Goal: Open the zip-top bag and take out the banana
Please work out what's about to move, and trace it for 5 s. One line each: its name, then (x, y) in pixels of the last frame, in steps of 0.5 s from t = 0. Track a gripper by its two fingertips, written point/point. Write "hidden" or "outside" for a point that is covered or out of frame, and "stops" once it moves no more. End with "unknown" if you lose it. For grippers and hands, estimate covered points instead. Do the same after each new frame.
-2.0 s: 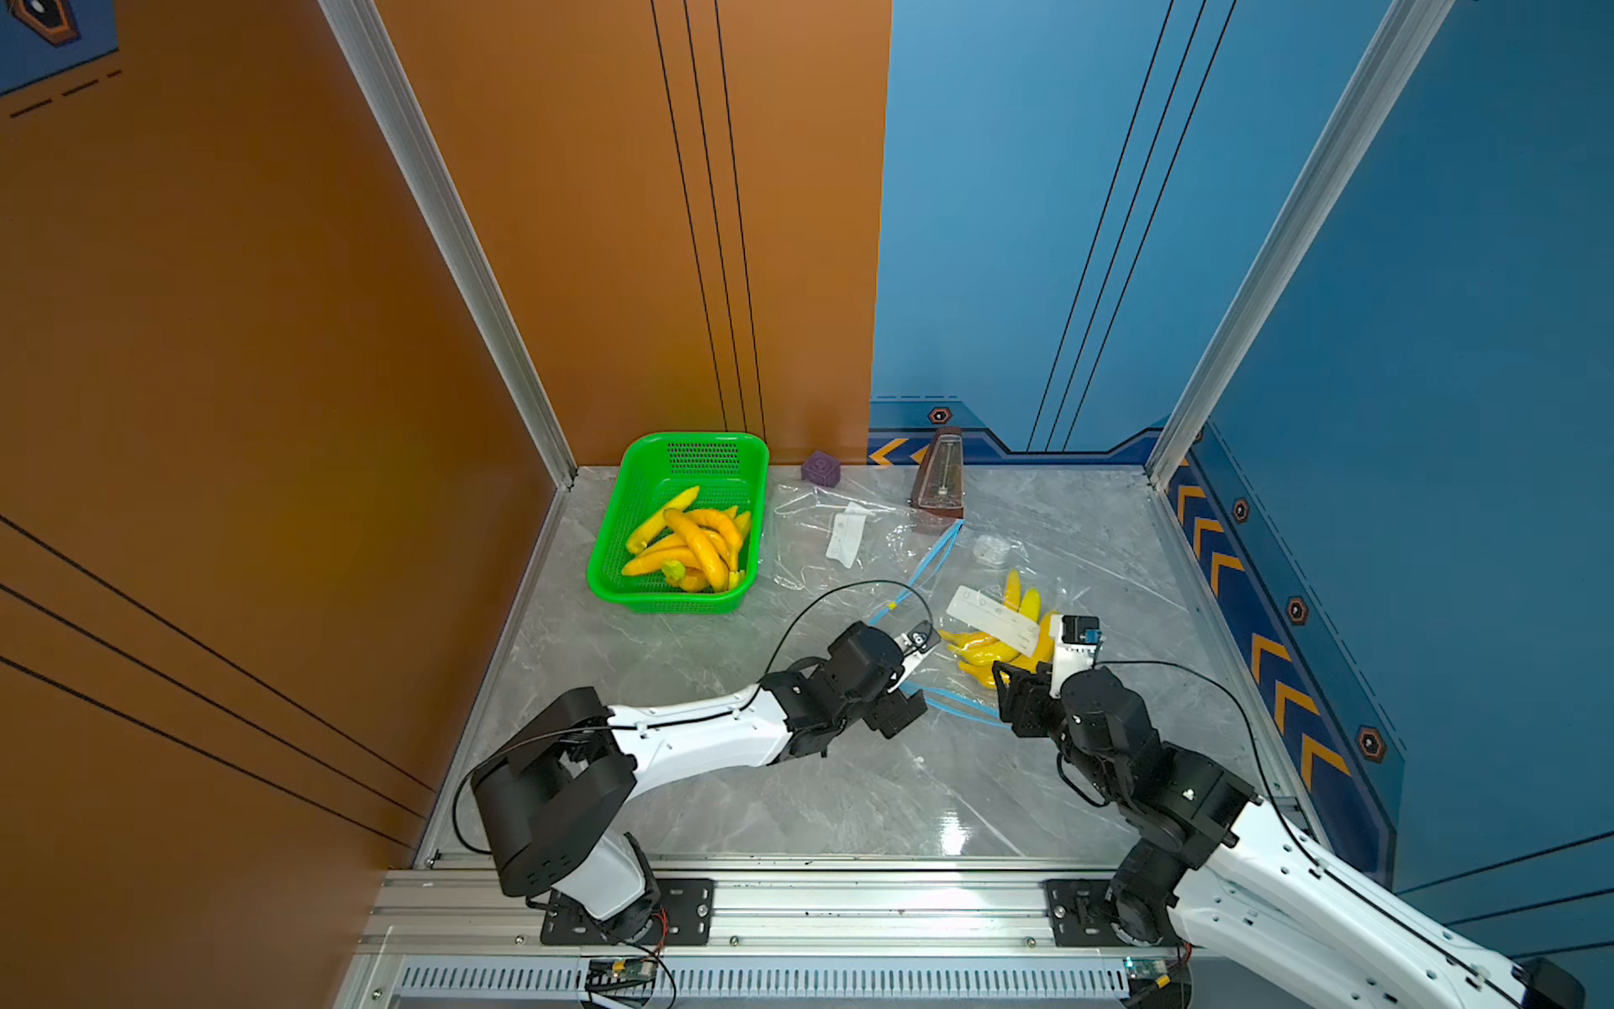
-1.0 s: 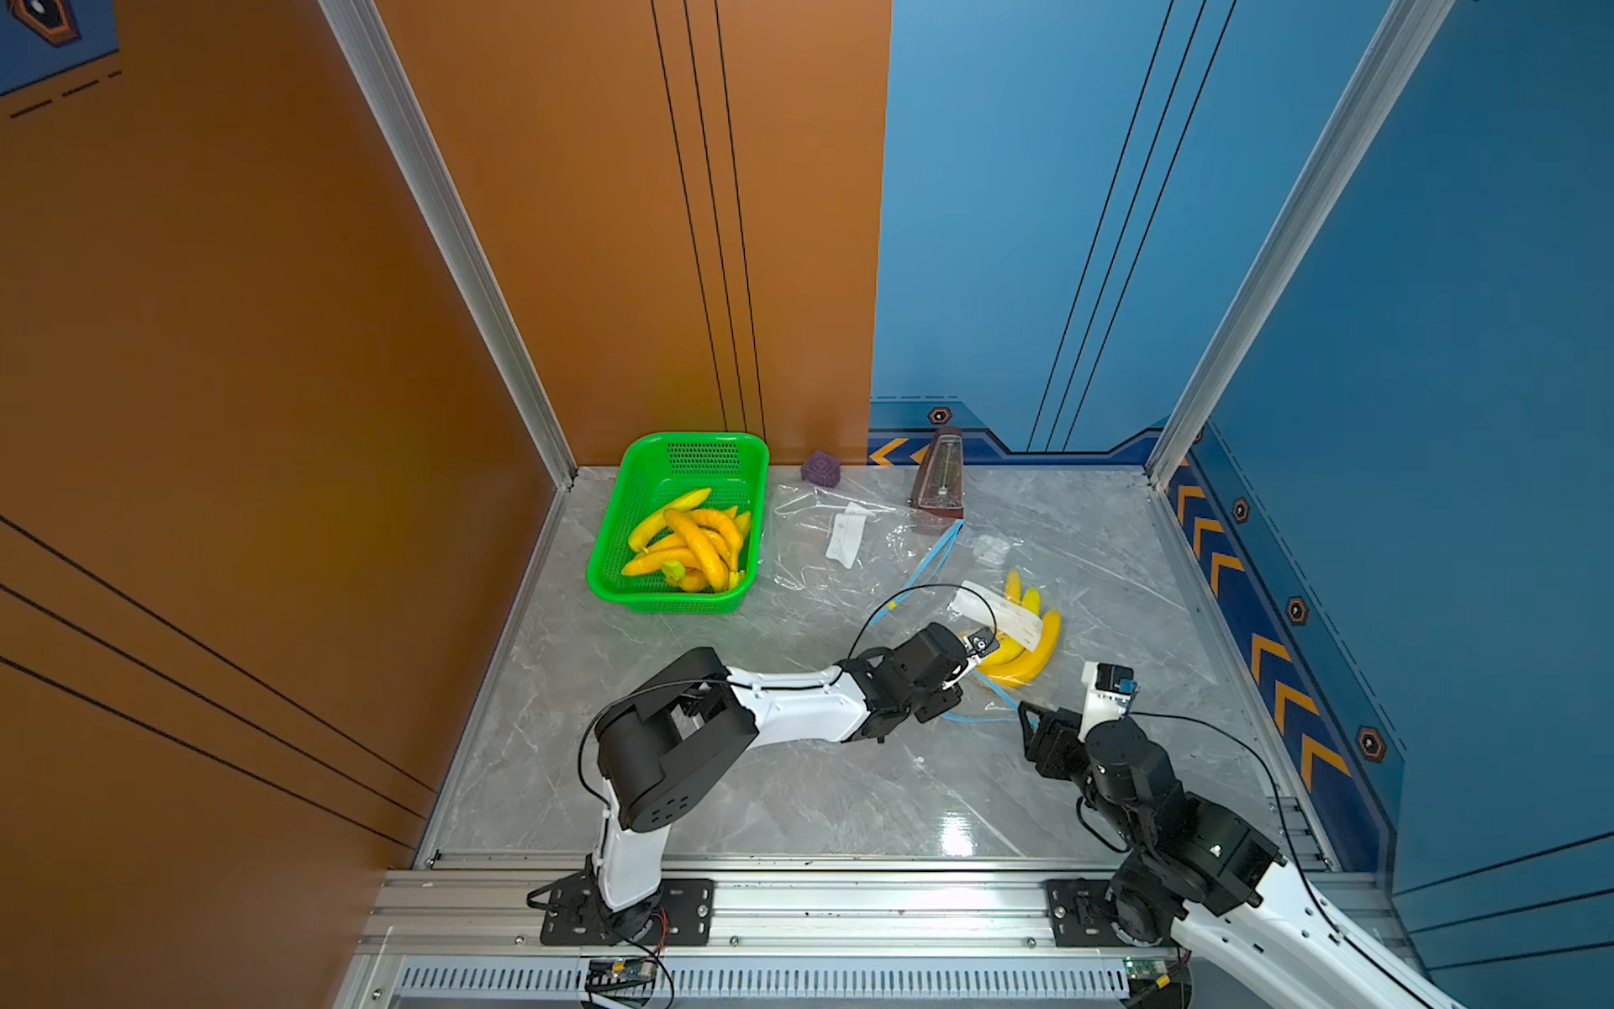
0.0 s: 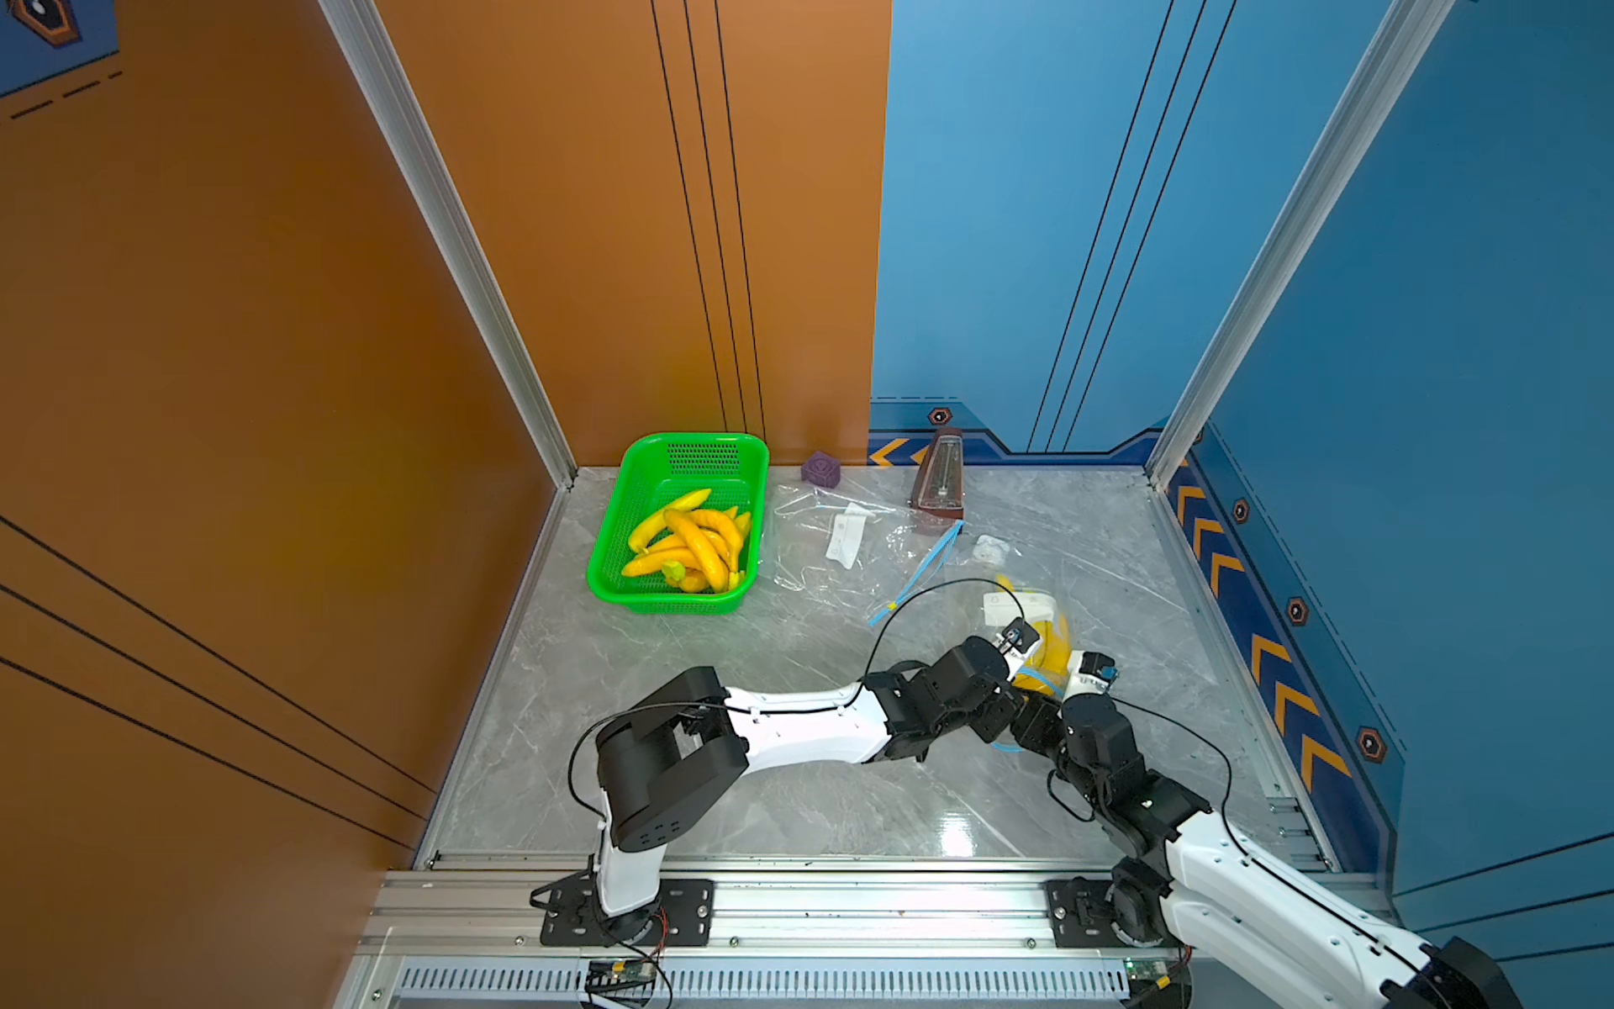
clear zip-top bag with white label: (1024, 633) (1026, 633) (1023, 629) (1018, 623) (1019, 627) (1023, 640) (1026, 655) (1020, 659) (1006, 656) stops
slim curved yellow banana: (1019, 621) (1019, 617) (1016, 614) (1011, 613) (1009, 618) (1010, 627) (1011, 636) (1001, 641) (984, 641) stops
robot's left gripper: (1011, 680)/(1013, 681) (1029, 693)/(1030, 694) (1032, 694)/(1034, 695) (1034, 685)/(1035, 686) (1025, 681)/(1027, 683) (1040, 688)/(1047, 694) (1050, 718)/(1053, 721) (1037, 711)/(1046, 719) (1021, 698)/(1037, 713) (1007, 694)/(1034, 721) (1004, 694)/(1025, 717)
robot's right gripper: (1011, 691)/(1034, 701) (1036, 682)/(1070, 703) (1038, 668)/(1070, 689) (1042, 662)/(1071, 682) (1042, 669)/(1058, 681) (1057, 682)/(1073, 694) (1064, 712)/(1080, 726) (1048, 704)/(1065, 716) (1038, 697)/(1055, 708) stops

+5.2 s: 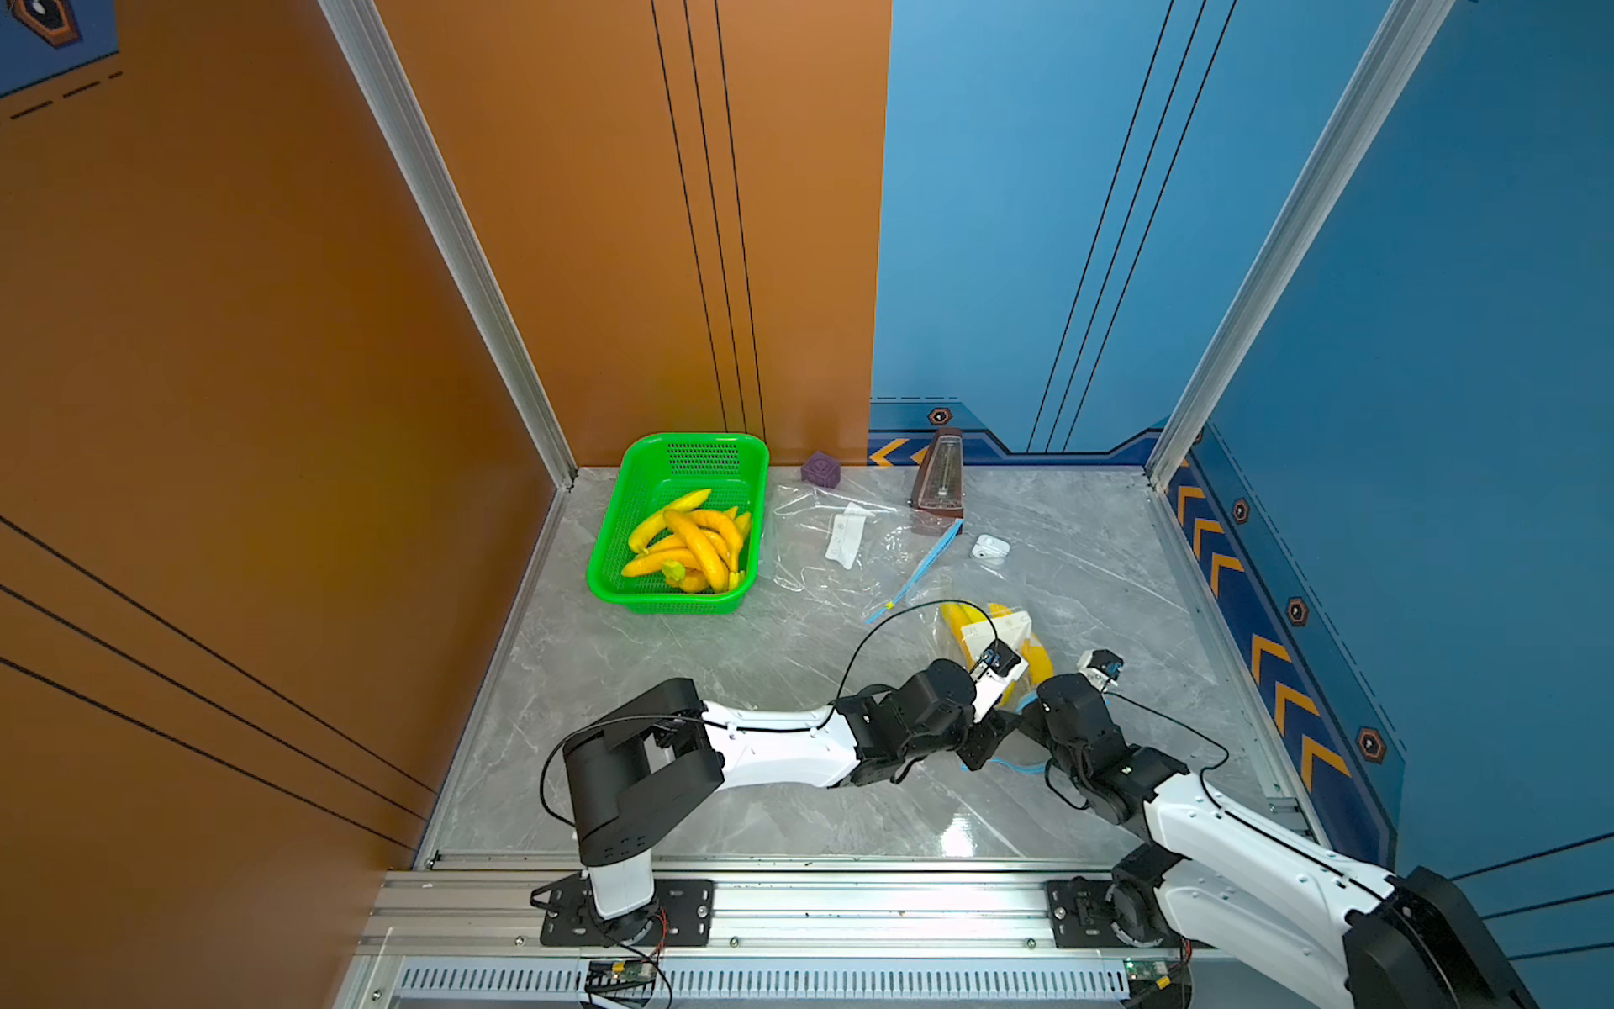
clear zip-top bag with white label: (999, 656) (991, 641) (994, 641) (988, 627) (983, 613) (985, 623) (991, 648) stops
large yellow banana: (1037, 674) (1021, 681) (1029, 694) (1030, 695) (1031, 696) (1018, 680) (996, 653) (845, 563) (724, 512) (709, 519) (710, 530)
robot's left gripper: (1001, 699)/(1021, 721) (1001, 683)/(1004, 686) (991, 692)/(994, 695) (972, 649)/(977, 653) (950, 620)/(956, 624) (941, 621)/(958, 631) (872, 624)/(910, 642) (688, 622)/(743, 622) (632, 661)/(691, 650) stops
robot's right gripper: (1030, 694)/(1046, 704) (1017, 704)/(1034, 713) (1022, 715)/(1040, 724) (1022, 728)/(1041, 737) (1038, 741)/(1057, 750) (1041, 739)/(1059, 747) (1007, 699)/(1026, 705) (862, 602)/(882, 604) (745, 546)/(764, 545) (720, 550)/(738, 547) (726, 555)/(761, 548)

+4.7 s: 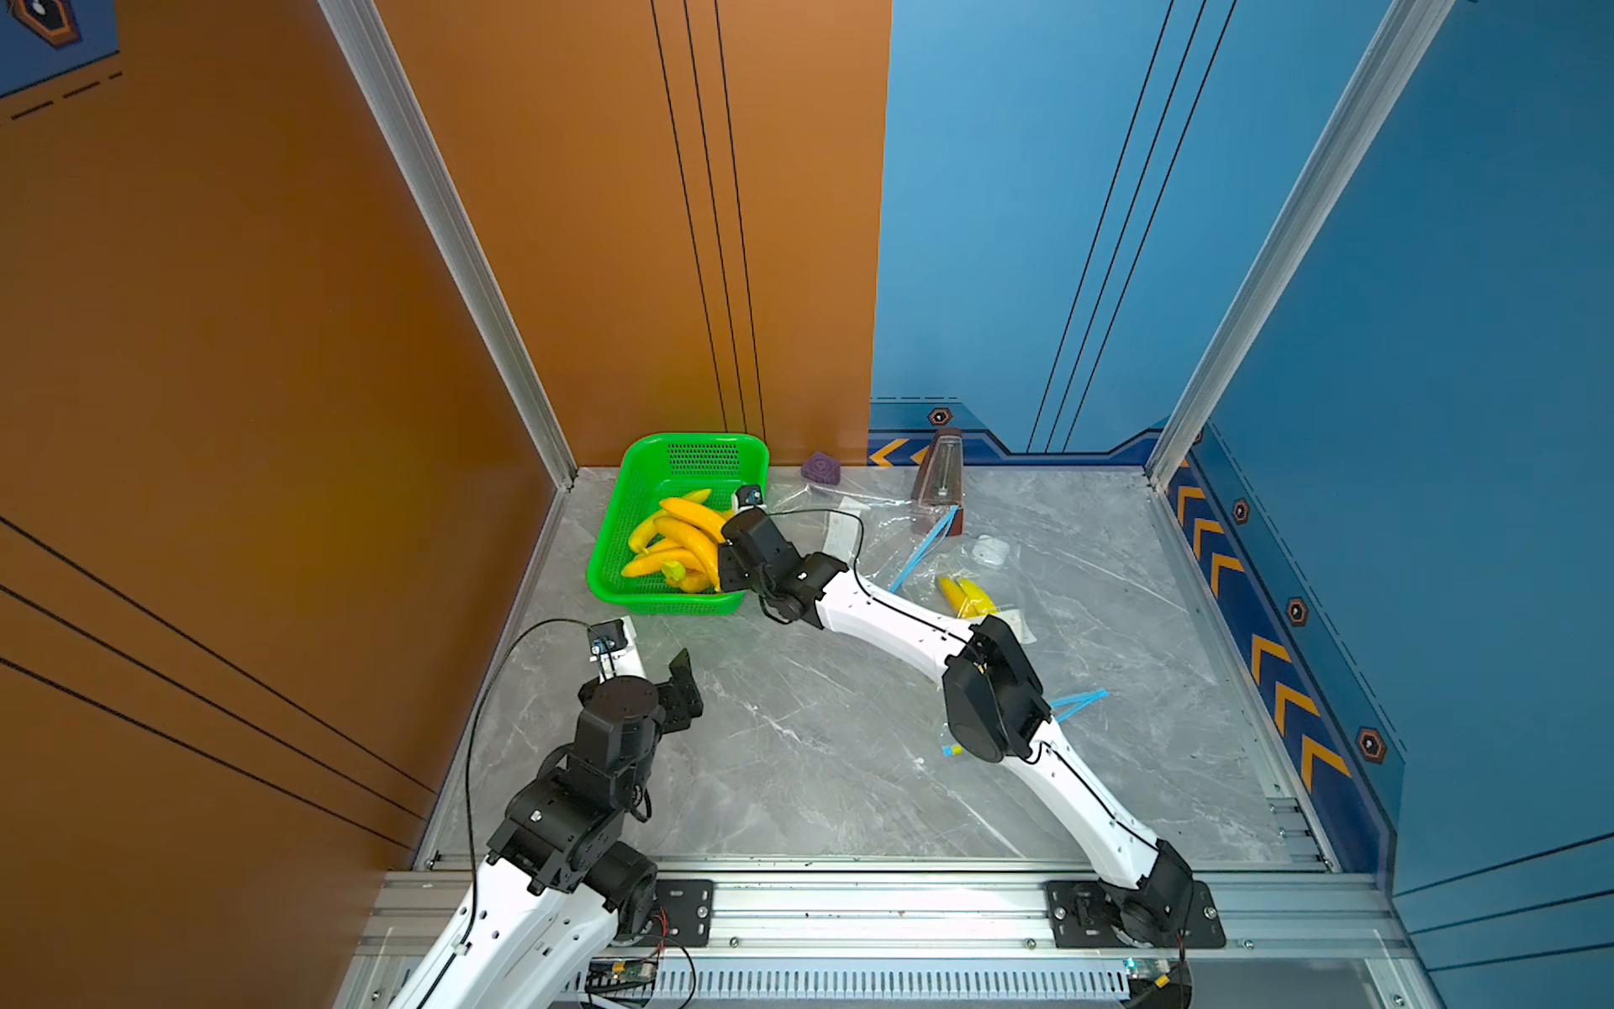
robot's left gripper: (627, 667)/(686, 655) (647, 672)/(710, 663) (826, 673)/(879, 712) (974, 689)/(1009, 740) (994, 696)/(1013, 726) (1003, 697)/(1004, 698) (1019, 669)/(1020, 670) (1011, 682)/(1012, 683) (993, 669)/(1011, 684) (904, 613)/(953, 628) (900, 605)/(954, 609)
robot's right gripper: (719, 550)/(746, 546) (761, 545)/(799, 540) (952, 604)/(991, 612) (1088, 677)/(1117, 702) (1089, 688)/(1114, 713) (1066, 708)/(1079, 721) (1021, 704)/(1030, 713) (1010, 681)/(1026, 695) (1005, 661)/(1026, 678) stops

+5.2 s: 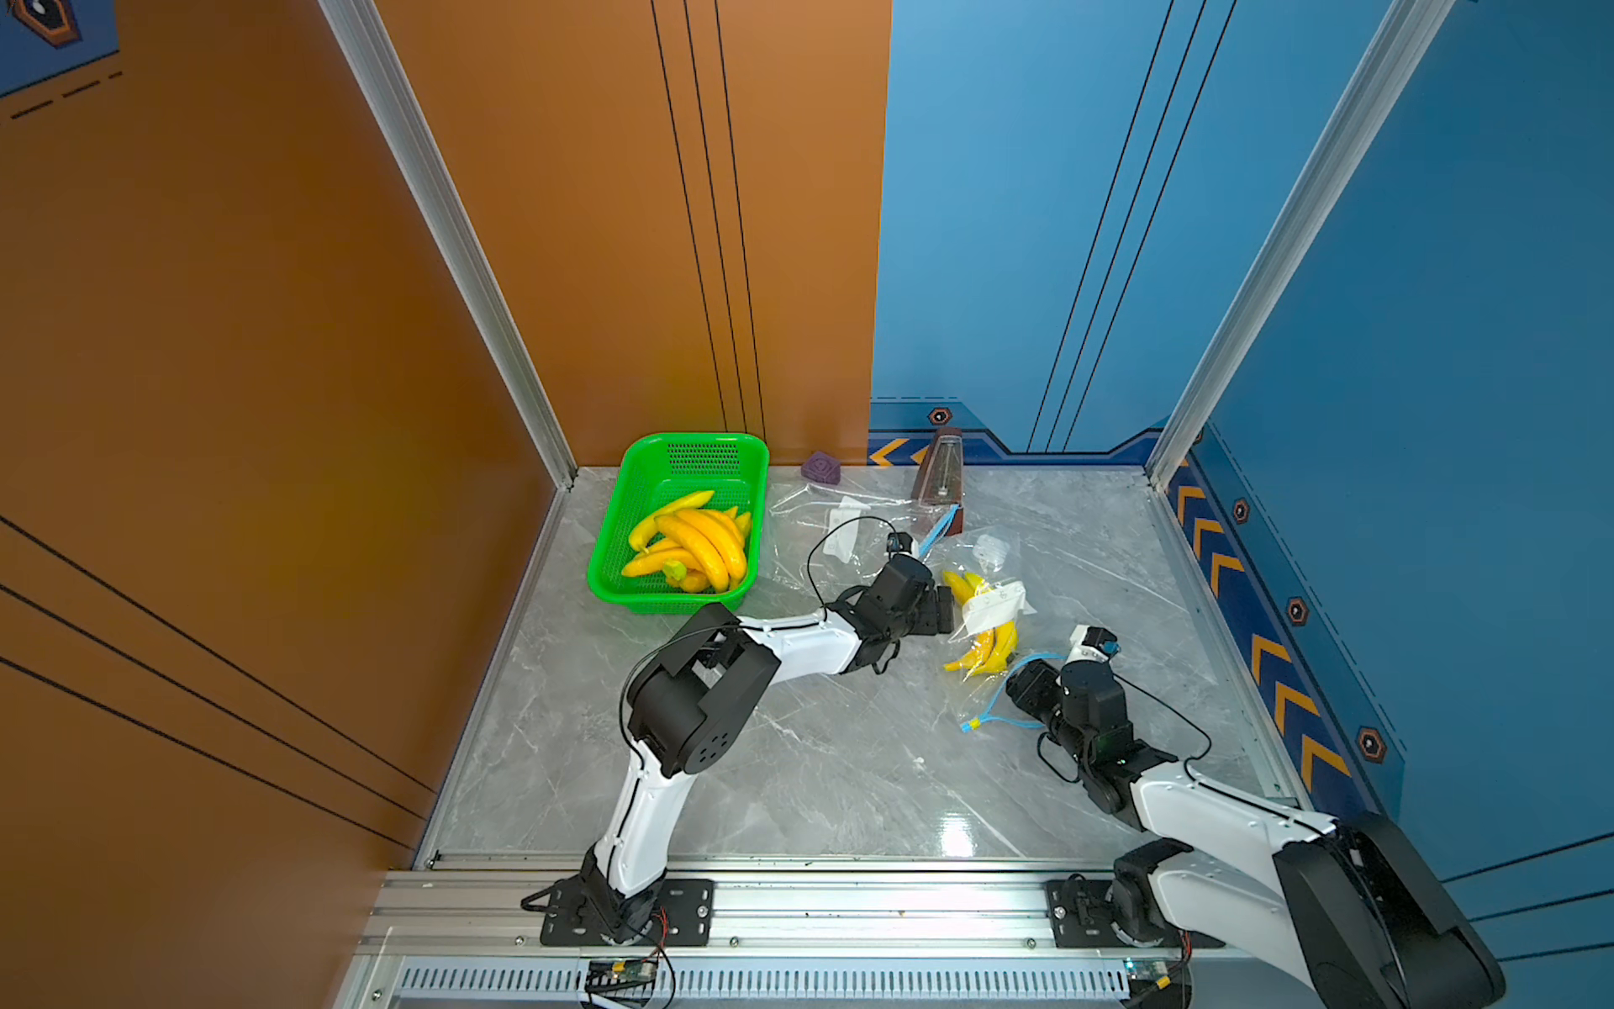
clear zip-top bag with white label: (991, 623) (993, 625) (1001, 632) (1002, 634) (993, 630) (984, 624) (975, 622) (964, 624) (953, 626) stops
bright yellow banana: (1001, 623) (1001, 625) (1009, 633) (1008, 637) (999, 634) (996, 627) (992, 634) (985, 653) (978, 671) (957, 710) (936, 749)
robot's left gripper: (902, 599)/(953, 600) (923, 596)/(942, 596) (962, 610)/(963, 610) (964, 616)/(965, 616) (953, 615)/(954, 615) (930, 606)/(932, 606) (903, 597)/(904, 597) (896, 592)/(897, 592) (901, 571)/(902, 571) (888, 560)/(891, 561) (861, 573)/(903, 579)
robot's right gripper: (1010, 657)/(1034, 672) (1008, 663)/(1032, 678) (1014, 658)/(1040, 675) (1015, 663)/(1042, 680) (1006, 662)/(1037, 677) (999, 659)/(1018, 668) (1002, 661)/(1021, 669) (990, 675)/(1010, 682) (992, 713)/(1012, 719) (985, 763)/(1006, 765) (953, 779)/(974, 773)

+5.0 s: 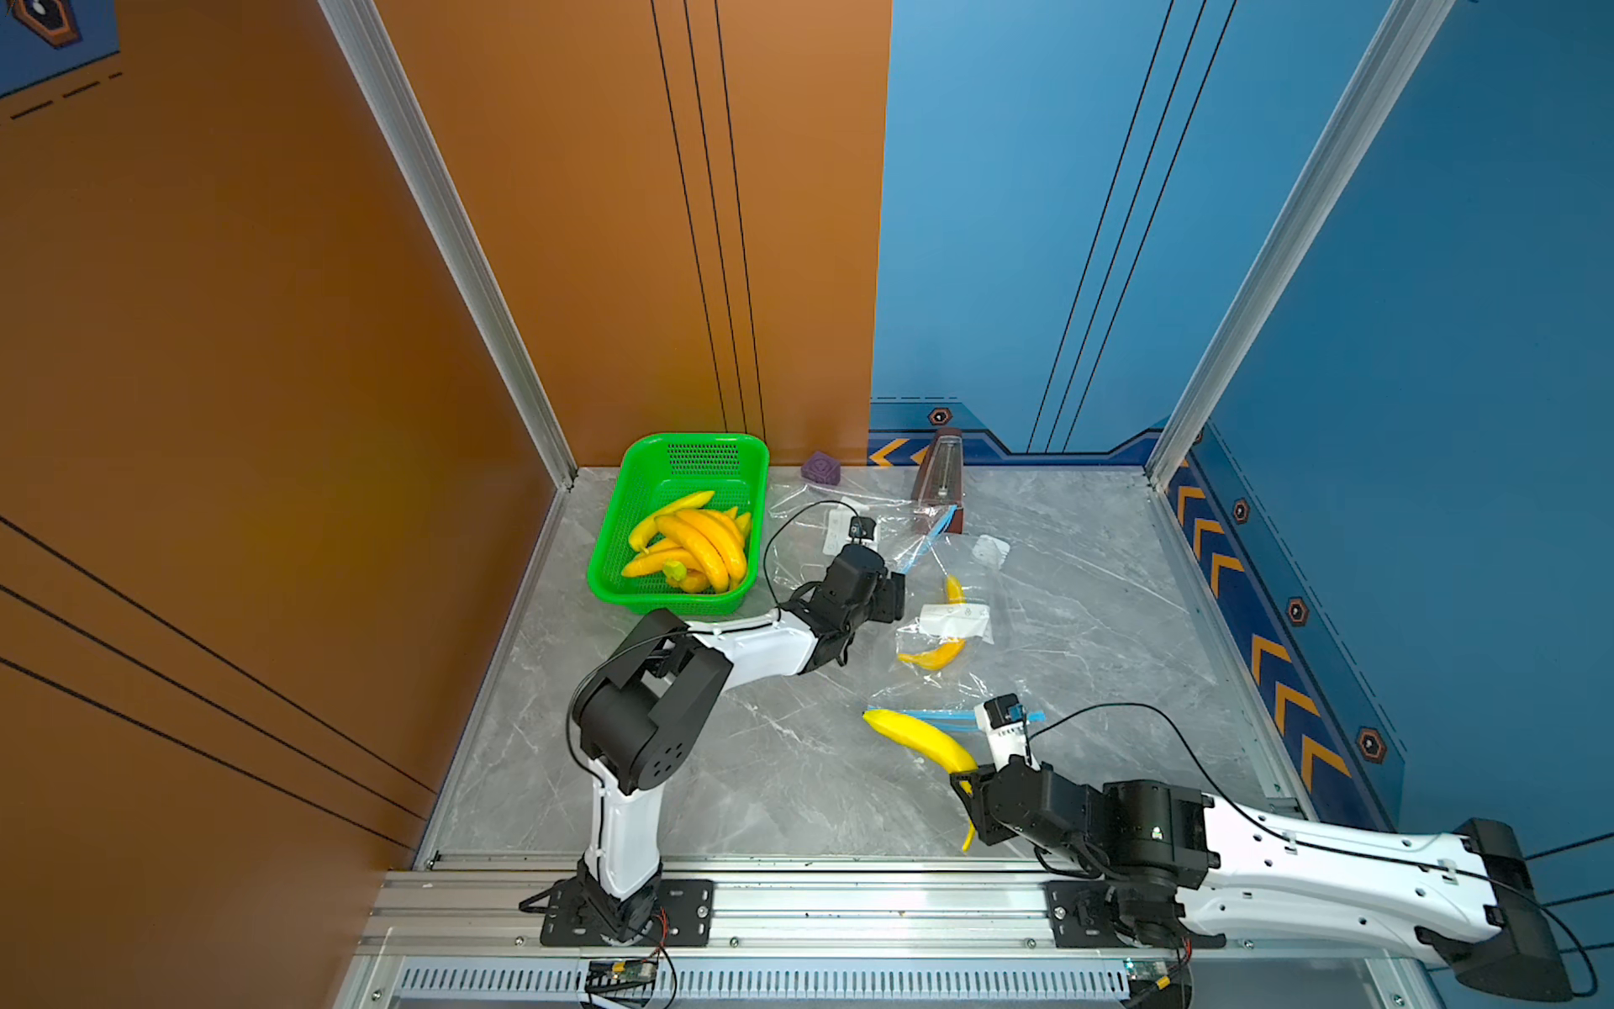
bright yellow banana: (936, 749) (868, 638) (744, 547) (684, 520) (672, 535) (670, 549) stops
robot's left gripper: (861, 573)/(903, 579) (711, 577)/(779, 575) (603, 640)/(675, 621) (595, 652)/(668, 632) (594, 652)/(667, 632) (595, 653)/(667, 632) (595, 655)/(667, 633) (672, 643)/(740, 637) (817, 620)/(876, 630) (865, 607)/(916, 615) (874, 618)/(914, 624)
robot's right gripper: (953, 779)/(974, 773) (901, 670)/(923, 666) (755, 570)/(775, 564) (702, 542)/(722, 535) (689, 546)/(713, 536) (695, 543)/(727, 530) (700, 542)/(749, 522) (834, 587)/(883, 577) (947, 688)/(982, 687) (954, 745)/(981, 744) (947, 729)/(972, 729)

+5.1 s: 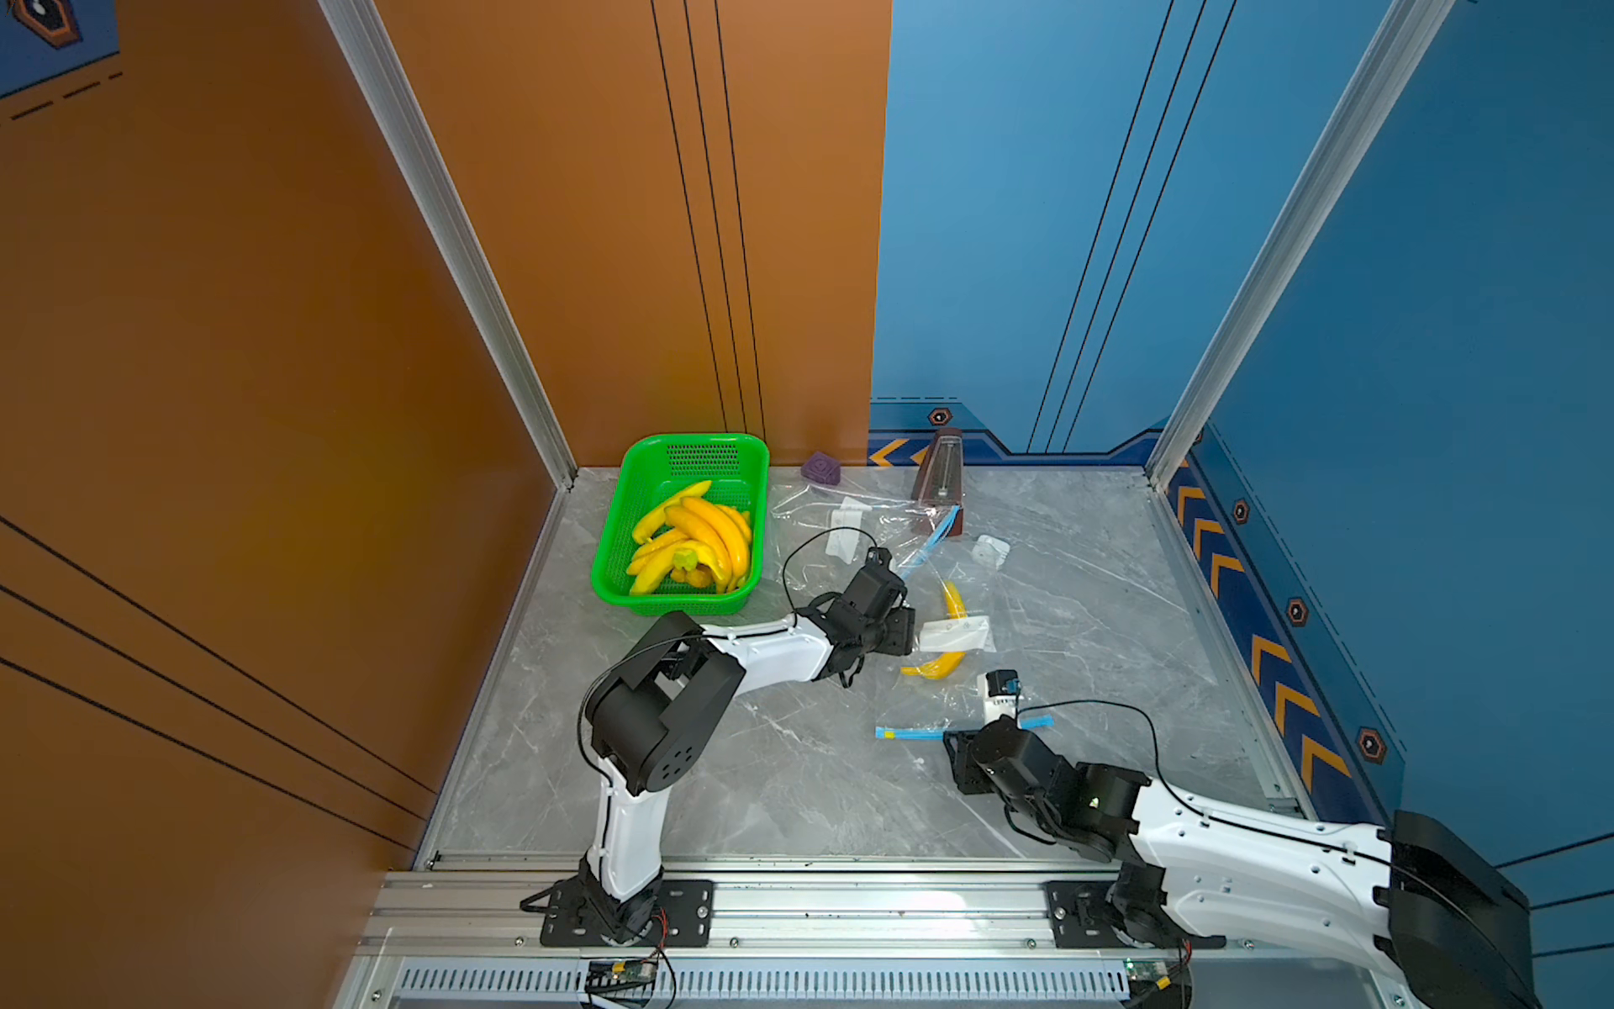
clear zip-top bag with white label: (953, 643) (953, 643) (958, 641) (963, 638) (968, 636) (975, 619) (983, 609) (984, 606) (984, 605) stops
slim curved yellow banana: (951, 636) (951, 636) (955, 635) (959, 634) (963, 633) (972, 616) (978, 604) (981, 603) (981, 604) (985, 609) (994, 615)
robot's left gripper: (875, 618)/(913, 624) (878, 619)/(912, 624) (881, 619)/(909, 624) (898, 630)/(919, 634) (911, 640)/(922, 643) (930, 652)/(934, 653) (924, 656)/(930, 658) (892, 582)/(938, 589) (916, 562)/(948, 565) (953, 548)/(954, 548) (956, 556)/(957, 557)
robot's right gripper: (945, 737)/(971, 736) (958, 749)/(988, 748) (955, 731)/(985, 731) (964, 701)/(997, 704) (962, 691)/(1003, 698) (964, 661)/(1007, 672) (963, 639)/(1001, 650) (966, 653)/(1003, 662) (965, 657)/(1001, 666) (987, 655)/(1028, 669) (987, 639)/(1029, 654)

